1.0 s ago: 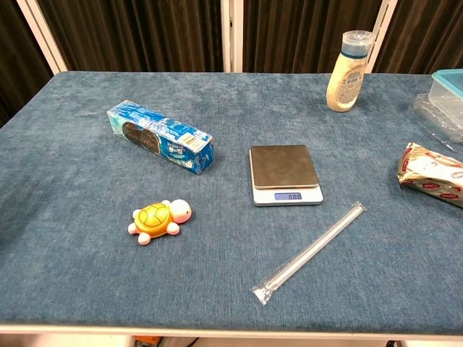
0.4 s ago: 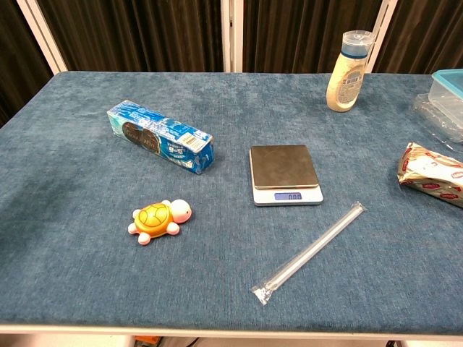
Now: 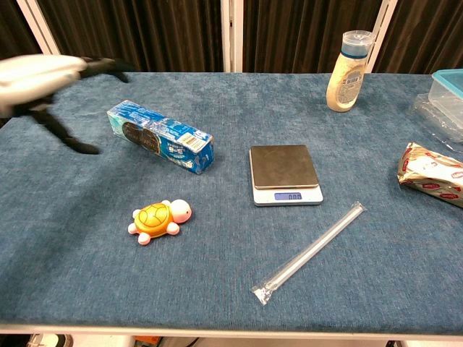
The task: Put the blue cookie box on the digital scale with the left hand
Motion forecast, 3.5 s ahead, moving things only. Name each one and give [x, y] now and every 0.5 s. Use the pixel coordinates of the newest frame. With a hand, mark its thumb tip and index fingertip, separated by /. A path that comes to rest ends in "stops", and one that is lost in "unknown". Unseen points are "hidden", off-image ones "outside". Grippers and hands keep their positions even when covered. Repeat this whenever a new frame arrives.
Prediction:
blue cookie box: [161, 137] [161, 137] [161, 137] [185, 130] [235, 130] [276, 147] [279, 152] [279, 152]
left robot hand: [98, 151]/[127, 81] [153, 160]/[182, 101] [164, 161]/[184, 129] [195, 151]/[210, 116] [245, 151]/[260, 113] [284, 168]/[302, 129] [281, 171]/[325, 124] [258, 160]/[302, 103]

